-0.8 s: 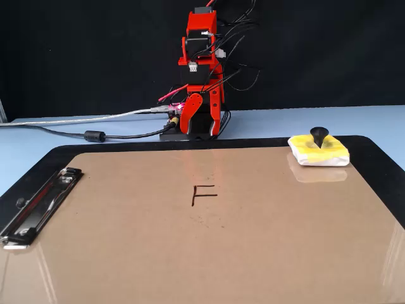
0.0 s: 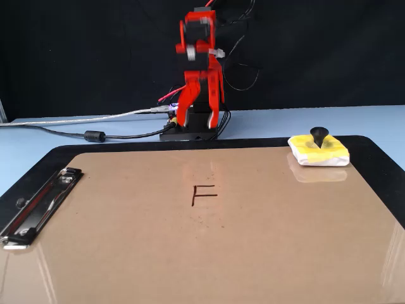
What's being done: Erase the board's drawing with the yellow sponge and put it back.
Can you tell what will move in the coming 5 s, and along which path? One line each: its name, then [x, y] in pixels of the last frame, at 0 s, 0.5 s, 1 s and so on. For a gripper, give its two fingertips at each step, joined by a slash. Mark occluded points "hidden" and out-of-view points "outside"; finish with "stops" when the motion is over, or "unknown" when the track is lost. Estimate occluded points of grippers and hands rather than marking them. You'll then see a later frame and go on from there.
yellow sponge with black knob: [318, 149] [318, 149] [318, 149] [318, 149] [318, 149] [318, 145] [229, 125] [206, 152] [196, 184] [203, 184] [209, 169]
red robot gripper: [182, 125]/[212, 127] [248, 125]/[270, 120] [314, 125]/[328, 113] [319, 143]/[332, 130] [318, 149]/[330, 137] [316, 144]/[327, 133] [218, 125]/[241, 123] [193, 151]/[216, 150] [182, 180]/[206, 181] [189, 181]/[214, 181] [197, 166]/[220, 166]

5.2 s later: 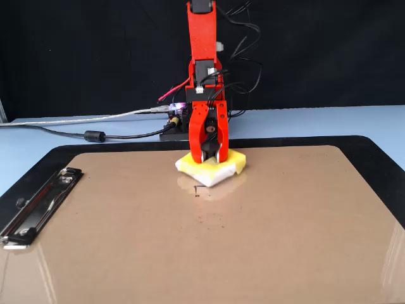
yellow sponge with black knob: [211, 164] [205, 166] [199, 174] [194, 184] [192, 192] [207, 191] [251, 146] [311, 127] [320, 142] [322, 151] [323, 158]
red robot gripper: [199, 162]/[221, 161] [192, 164]/[215, 164] [185, 171]/[209, 171] [179, 181]/[203, 182] [177, 189]/[202, 189] [193, 187]/[218, 187] [241, 143]/[265, 139] [307, 130]/[324, 119] [309, 133]/[326, 121] [286, 112]/[310, 101] [226, 98]/[260, 92]

